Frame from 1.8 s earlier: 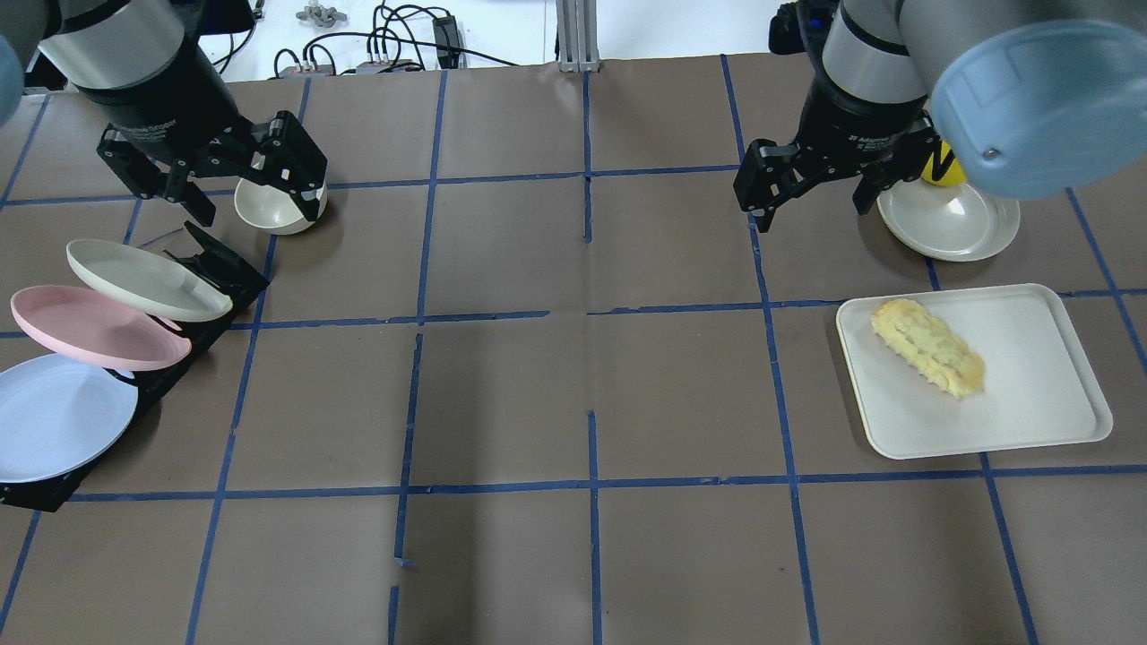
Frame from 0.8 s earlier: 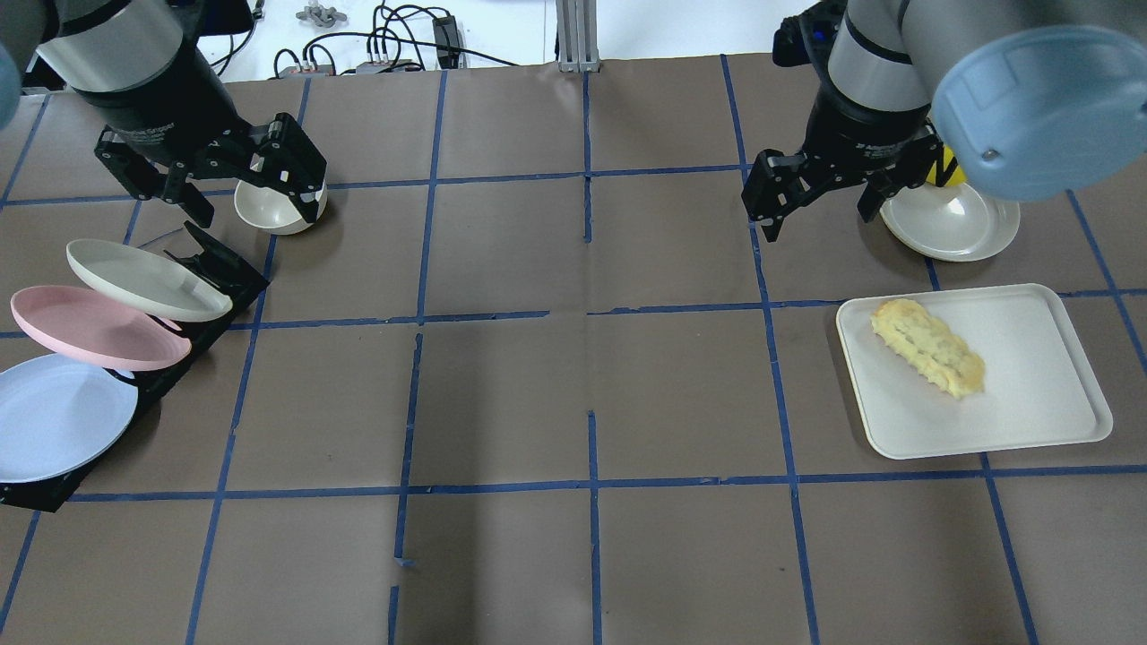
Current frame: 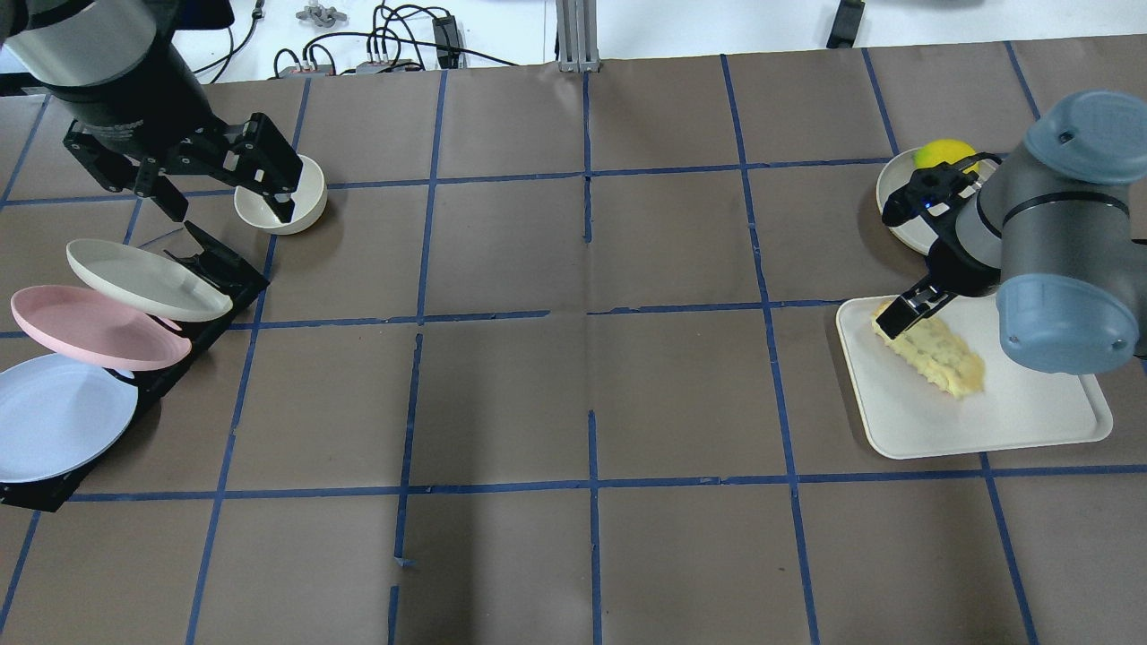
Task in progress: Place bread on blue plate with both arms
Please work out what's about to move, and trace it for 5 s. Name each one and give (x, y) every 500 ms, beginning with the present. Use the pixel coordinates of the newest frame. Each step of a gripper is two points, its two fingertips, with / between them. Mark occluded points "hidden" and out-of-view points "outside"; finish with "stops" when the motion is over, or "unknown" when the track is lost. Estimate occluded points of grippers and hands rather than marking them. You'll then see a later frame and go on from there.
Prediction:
yellow bread: (928, 348) (928, 348) (928, 348) (928, 348) (928, 348) (928, 348) (928, 348) (928, 347) (928, 342) (931, 336) (927, 319)
blue plate: (52, 417) (52, 417) (52, 417) (52, 417) (52, 417) (52, 417) (52, 417) (52, 417) (49, 419) (34, 419) (10, 423)
robot's left gripper: (182, 215)/(281, 215) (64, 253)/(161, 248) outside/(2, 308) outside outside outside outside outside outside outside outside
robot's right gripper: (890, 329)/(946, 293) (903, 326)/(954, 289) (896, 331)/(946, 295) (892, 347)/(942, 313) (898, 351)/(948, 319) (894, 363)/(943, 332) (891, 370)/(941, 339) (895, 366)/(939, 339) (917, 347)/(927, 340) (921, 341)/(929, 336) (919, 331)/(927, 329)

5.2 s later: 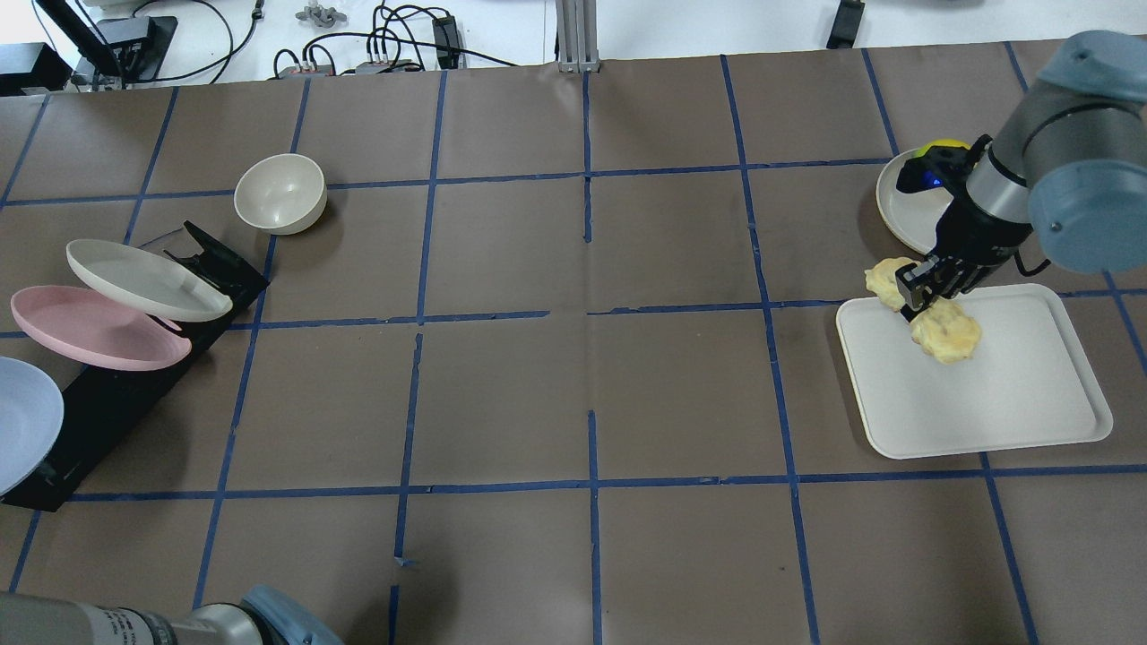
yellow bread: (925, 310) (894, 289) (862, 268) (833, 249) (812, 240) (762, 242) (728, 245) (642, 257) (600, 267) (579, 276) (568, 276)
blue plate: (0, 426) (136, 364) (272, 302) (408, 252) (540, 257) (566, 274) stops
robot's left gripper: outside outside (157, 282)/(160, 281) (353, 251)/(356, 250) (473, 256)/(477, 256) (500, 264)/(513, 260) (351, 243)/(413, 223) (208, 260)/(298, 244) (219, 202)/(316, 195) (202, 194)/(301, 185) (197, 202)/(296, 192)
robot's right gripper: (908, 318)/(916, 315) (842, 275)/(852, 273) (805, 262)/(817, 260) (822, 247)/(833, 245) (793, 238)/(805, 237) (746, 238)/(757, 236) (699, 241)/(709, 239) (627, 254)/(636, 252) (583, 264)/(591, 262) (566, 269)/(582, 264) (539, 236)/(597, 219)

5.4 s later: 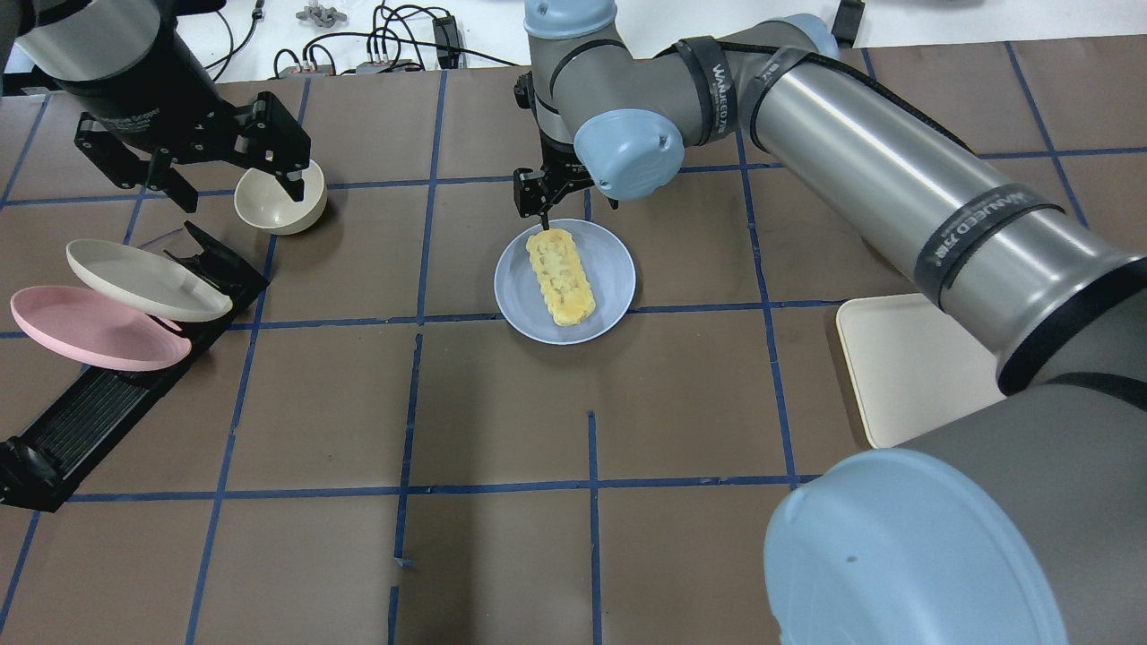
robot's right gripper: (554, 221)/(617, 203) (658, 205)/(728, 185) (802, 224)/(882, 208) (841, 252)/(923, 238) (844, 254)/(928, 240) (824, 228)/(907, 211) (799, 222)/(882, 203) (790, 217)/(874, 198) (778, 221)/(861, 202) (766, 224)/(850, 204) (756, 228)/(840, 207)

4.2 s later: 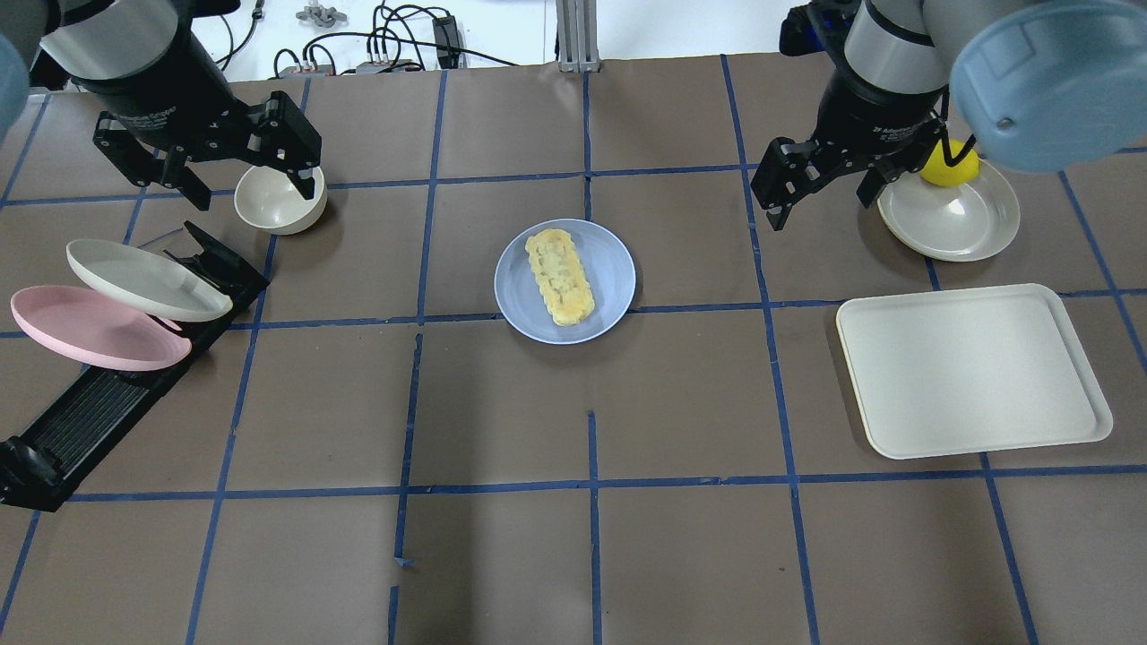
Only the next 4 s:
robot's right gripper: (775, 222)/(859, 203) (759, 227)/(843, 206) stops

